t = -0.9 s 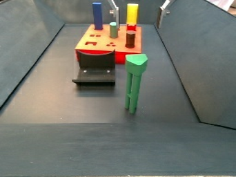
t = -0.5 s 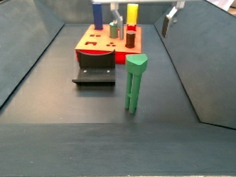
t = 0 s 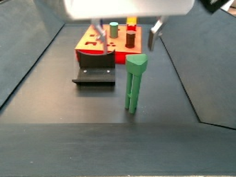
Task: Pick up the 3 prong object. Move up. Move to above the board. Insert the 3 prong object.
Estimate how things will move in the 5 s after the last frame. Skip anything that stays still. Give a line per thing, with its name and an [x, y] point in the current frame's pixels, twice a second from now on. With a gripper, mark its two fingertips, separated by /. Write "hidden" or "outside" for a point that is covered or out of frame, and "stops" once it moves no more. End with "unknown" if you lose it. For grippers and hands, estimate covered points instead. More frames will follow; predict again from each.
green three-prong object: [135, 80] [135, 80] [132, 81] [130, 80] [129, 80] [130, 66] [132, 51] [131, 30] [131, 14] [132, 4] [132, 2]
gripper: [109, 52]/[147, 49] [111, 67]/[150, 63] [113, 74]/[150, 70] [121, 72]/[138, 70] [121, 72]/[138, 70] [120, 58]/[138, 56] [120, 44]/[142, 42] [118, 8]/[147, 5] outside outside outside

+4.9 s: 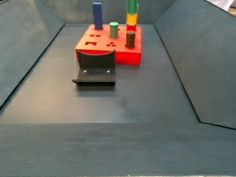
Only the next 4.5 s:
green three-prong object: [132, 2] [133, 1] [132, 1] [130, 0] [122, 1] [114, 2] [107, 4] [105, 9] [107, 16] [108, 20]
gripper: outside outside outside outside outside outside outside outside [109, 5]/[113, 8] [106, 6]/[110, 9]

